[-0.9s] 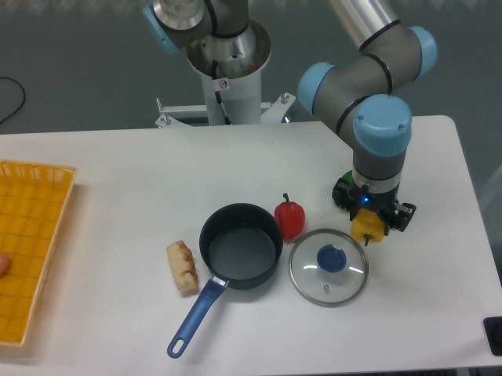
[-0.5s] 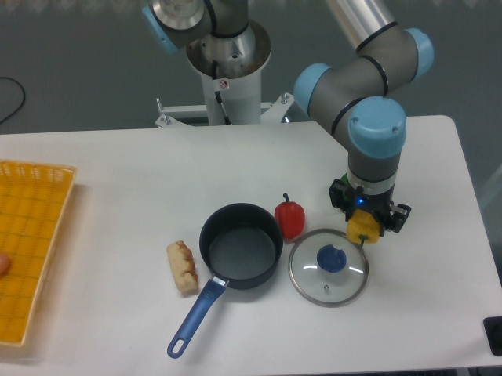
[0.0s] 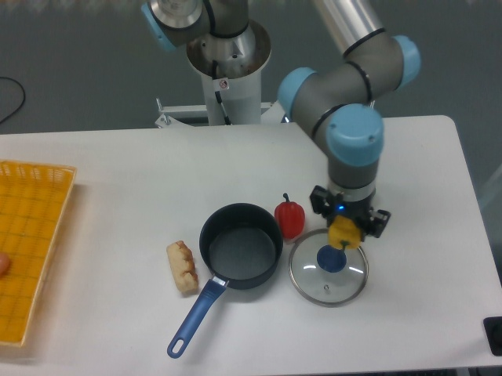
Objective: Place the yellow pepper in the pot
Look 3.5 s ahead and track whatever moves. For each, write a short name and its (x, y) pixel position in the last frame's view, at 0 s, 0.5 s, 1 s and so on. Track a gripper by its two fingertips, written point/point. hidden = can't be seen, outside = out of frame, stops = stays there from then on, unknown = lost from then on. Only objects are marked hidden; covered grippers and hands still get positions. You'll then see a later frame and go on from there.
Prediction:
yellow pepper: (344, 233) (296, 241) (255, 246) (238, 245) (237, 245) (237, 248) (235, 248) (240, 250)
gripper: (364, 235)/(338, 224) (313, 245)/(287, 236) (266, 249)/(241, 239) (250, 248)/(226, 238) (250, 248)/(227, 239) (251, 252)/(228, 243) (251, 252)/(227, 242) (252, 253)/(221, 240)

